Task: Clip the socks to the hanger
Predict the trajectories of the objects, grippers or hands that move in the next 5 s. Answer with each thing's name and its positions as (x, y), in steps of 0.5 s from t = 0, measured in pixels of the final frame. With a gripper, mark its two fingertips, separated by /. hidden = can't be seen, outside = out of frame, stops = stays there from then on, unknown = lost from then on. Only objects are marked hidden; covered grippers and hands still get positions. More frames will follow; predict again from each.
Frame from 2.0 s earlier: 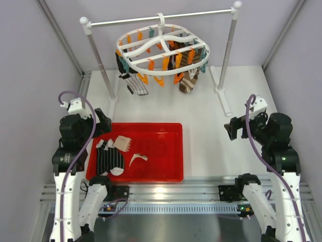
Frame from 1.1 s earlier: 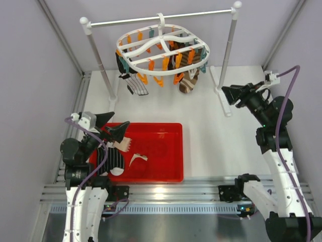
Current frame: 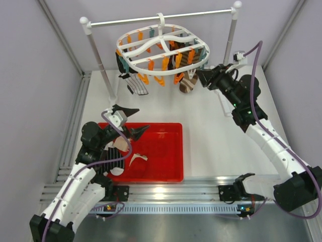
robot's left gripper: (139, 110)/(150, 124) (143, 109)/(153, 124) (144, 108)/(155, 123) (146, 106)/(157, 121) (152, 104)/(162, 119) (155, 100)/(166, 115) (177, 93)/(184, 104) (184, 83)/(192, 89) (186, 78)/(193, 83) (189, 76)/(192, 78) (190, 76)/(193, 79)
robot's right gripper: (196, 71)/(201, 70) (195, 71)/(201, 70) (195, 70)/(202, 69) (194, 71)/(199, 71) (193, 70)/(198, 70) (194, 69)/(194, 69) (192, 67)/(192, 67) (192, 70)/(192, 70) (190, 72)/(190, 72) (188, 74)/(190, 74) (187, 75)/(192, 73)

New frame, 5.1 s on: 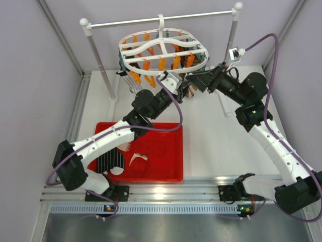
red sock with beige cuff: (140, 146) (140, 146) (140, 146) (140, 146) (140, 146) (140, 146) (140, 146) (140, 146) (140, 146) (149, 135) (164, 124)
robot's left gripper: (190, 77)/(193, 79) (190, 77)/(193, 79) (189, 78)/(195, 83) (163, 97)/(173, 110) (135, 129)/(143, 134) (128, 138)/(136, 138) (122, 145)/(130, 142) (121, 144)/(128, 140) (127, 143)/(127, 143) (147, 126)/(147, 126) (163, 122)/(163, 122)

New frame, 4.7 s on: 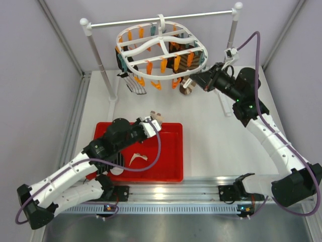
red sock with beige cuff: (154, 129) (171, 119) (177, 109) (182, 101) (182, 98) (182, 96) (182, 97) (180, 102) (179, 101) (182, 96) (183, 97)
robot's left gripper: (153, 124)/(153, 124) (171, 112)/(171, 112) (178, 100)/(178, 100) (180, 94)/(180, 94) (178, 91)/(178, 91) (180, 88)/(180, 88) (180, 87)/(181, 90) (167, 86)/(171, 92) (160, 90)/(166, 96) (155, 81)/(164, 88) (163, 80)/(170, 87)

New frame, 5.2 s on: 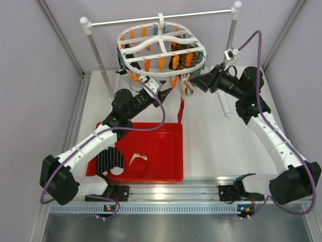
red sock with beige cuff: (182, 101) (186, 95) (186, 99) (188, 98) (188, 97) (187, 95) (188, 96) (190, 96) (189, 95) (194, 96) (194, 94)
robot's left gripper: (166, 81)/(172, 88) (168, 82)/(174, 88) (169, 82)/(174, 88) (170, 82)/(175, 89) (171, 83)/(176, 89) (172, 82)/(177, 89) (174, 83)/(179, 90) (172, 80)/(177, 87) (175, 80)/(176, 82) (175, 80)/(177, 82) (173, 81)/(179, 87)
robot's right gripper: (191, 79)/(194, 77) (195, 77)/(198, 75) (184, 85)/(188, 82) (178, 83)/(185, 80) (175, 82)/(182, 79) (173, 81)/(180, 79) (174, 79)/(177, 79) (173, 79)/(175, 79) (173, 79)/(175, 79) (173, 75)/(176, 74) (174, 75)/(176, 75)

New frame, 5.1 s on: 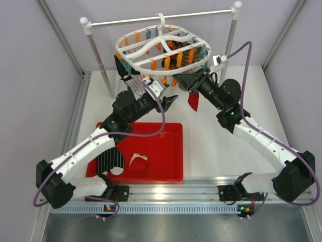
robot's left gripper: (169, 85)/(177, 95) (164, 89)/(172, 97) (170, 82)/(178, 89) (176, 81)/(177, 82) (176, 79)/(178, 81) (175, 80)/(181, 85) (147, 96)/(156, 105) (130, 129)/(138, 136) (136, 143)/(142, 150) (134, 150)/(138, 155) (134, 152)/(137, 155)
robot's right gripper: (174, 75)/(176, 75) (173, 76)/(174, 75) (172, 77)/(174, 77) (173, 77)/(175, 77) (175, 74)/(179, 74) (177, 73)/(177, 73) (178, 75)/(179, 75) (180, 77)/(181, 77) stops

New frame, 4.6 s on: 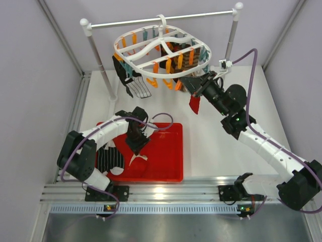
red sock with beige cuff: (137, 165) (137, 165) (130, 155) (120, 141) (101, 132) (129, 146) (140, 148) (143, 149) (143, 149) (144, 146) (150, 132)
robot's left gripper: (134, 151)/(137, 155) (135, 153)/(136, 155) (133, 142)/(133, 142) (110, 124)/(110, 124) (97, 115)/(97, 115) (142, 137)/(142, 137) (160, 139)/(164, 143) (154, 145)/(155, 152) (155, 144)/(154, 150) (157, 148)/(157, 148) (157, 127)/(157, 127)

